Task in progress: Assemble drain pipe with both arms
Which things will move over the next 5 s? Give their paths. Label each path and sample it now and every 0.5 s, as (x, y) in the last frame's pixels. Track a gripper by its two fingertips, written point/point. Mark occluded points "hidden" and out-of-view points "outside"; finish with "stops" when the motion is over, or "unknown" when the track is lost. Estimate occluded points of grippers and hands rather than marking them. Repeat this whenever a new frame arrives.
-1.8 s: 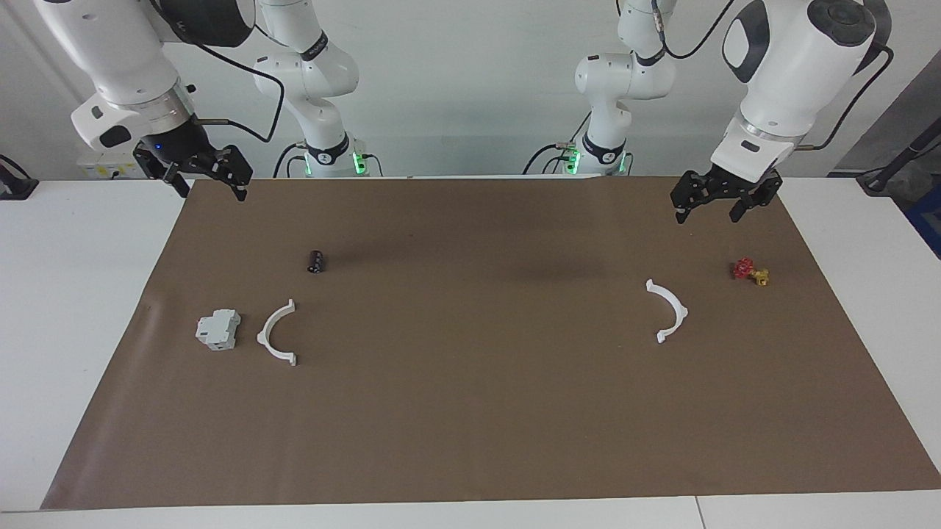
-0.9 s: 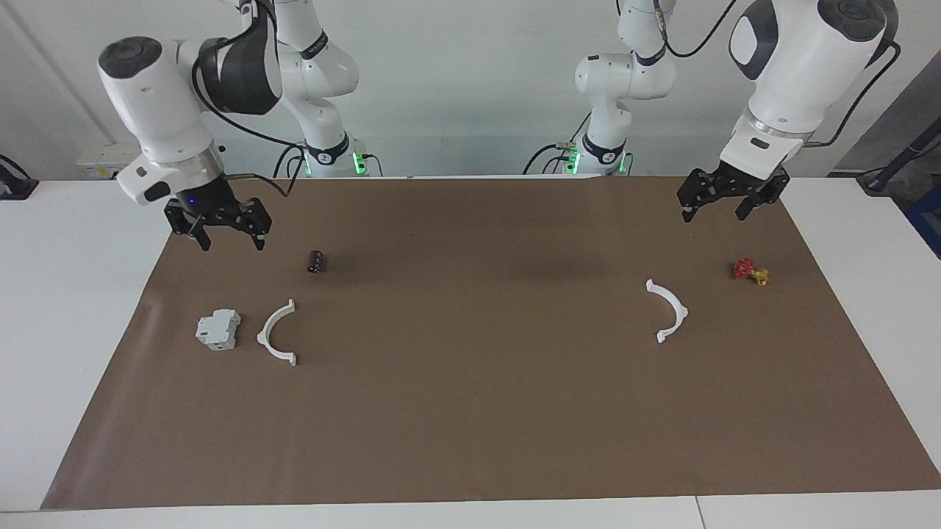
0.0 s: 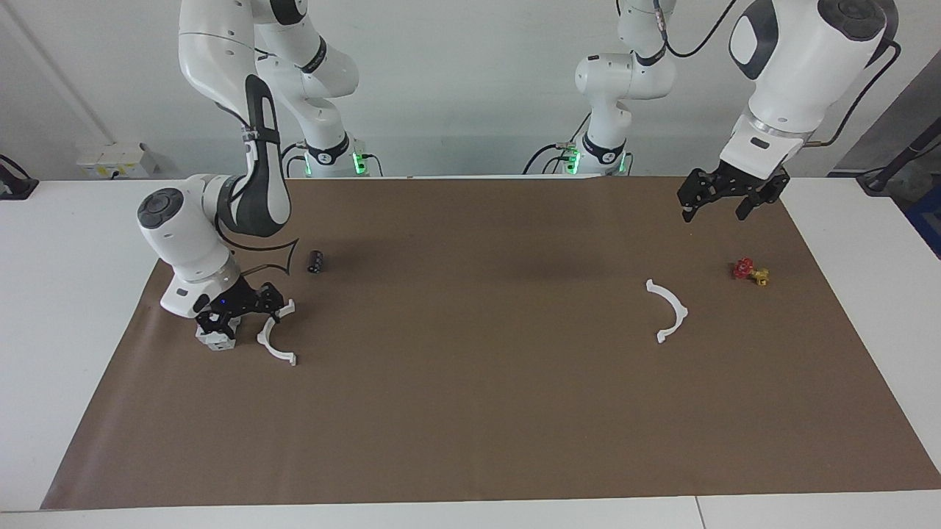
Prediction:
white half-ring pipe clamp: (275, 332) (275, 332) (283, 330) (296, 328) (371, 323) (442, 315) (481, 315) stops
robot's right gripper: (232, 335)/(274, 321) (244, 339)/(279, 326) (256, 339)/(267, 335) (277, 339)/(286, 336) (356, 327)/(365, 326) (433, 315)/(442, 315) (460, 319)/(469, 319) (466, 315)/(475, 315) (462, 314)/(478, 314) (406, 308)/(448, 312) (273, 294)/(320, 300)

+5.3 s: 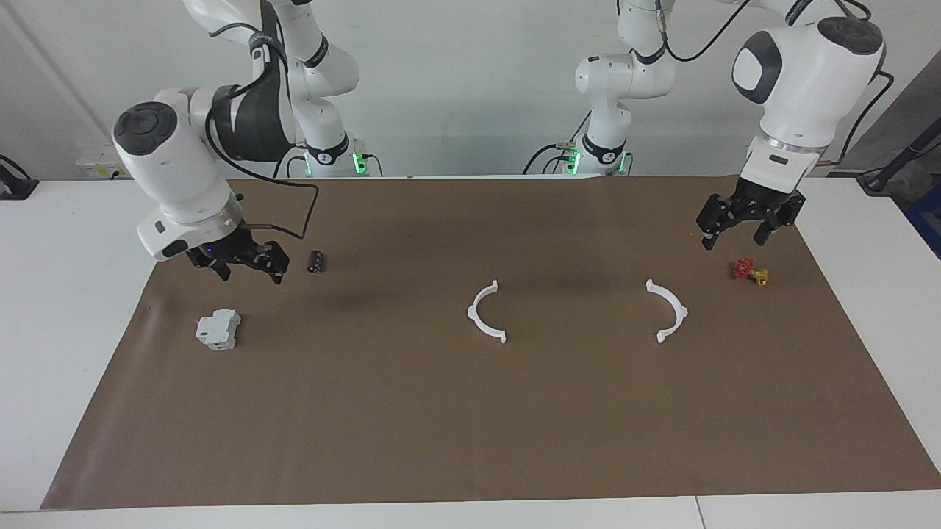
white half-ring pipe clamp: (669, 310) (669, 310) (669, 310) (669, 310) (669, 310) (669, 310) (666, 312) (609, 313) (551, 312) (535, 312) (525, 312)
robot's left gripper: (711, 245)/(759, 240) (706, 287)/(749, 281) (674, 295)/(709, 285) (659, 297)/(686, 281) (660, 298)/(686, 281) (660, 301)/(681, 287) (670, 299)/(672, 297) (616, 308)/(618, 306) (537, 292)/(539, 291) (536, 302)/(537, 301) (518, 296)/(520, 294)
robot's right gripper: (228, 276)/(276, 280) (183, 236)/(234, 239) (166, 173)/(222, 177) (172, 177)/(228, 180) (192, 185)/(246, 186) stops

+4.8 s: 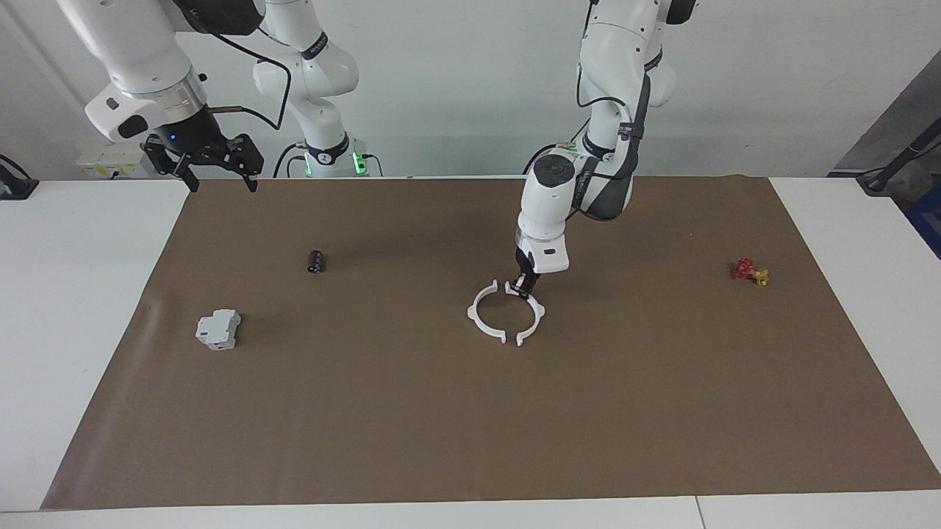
robot's left gripper: (524, 298)/(525, 296) (516, 295)/(517, 293) (513, 293)/(514, 291) (512, 292)/(513, 290) (510, 295)/(515, 287) (507, 303)/(523, 277) (557, 293)/(577, 265) (678, 277)/(712, 256) (752, 233)/(795, 222) (750, 204)/(798, 195) (707, 215)/(754, 209)

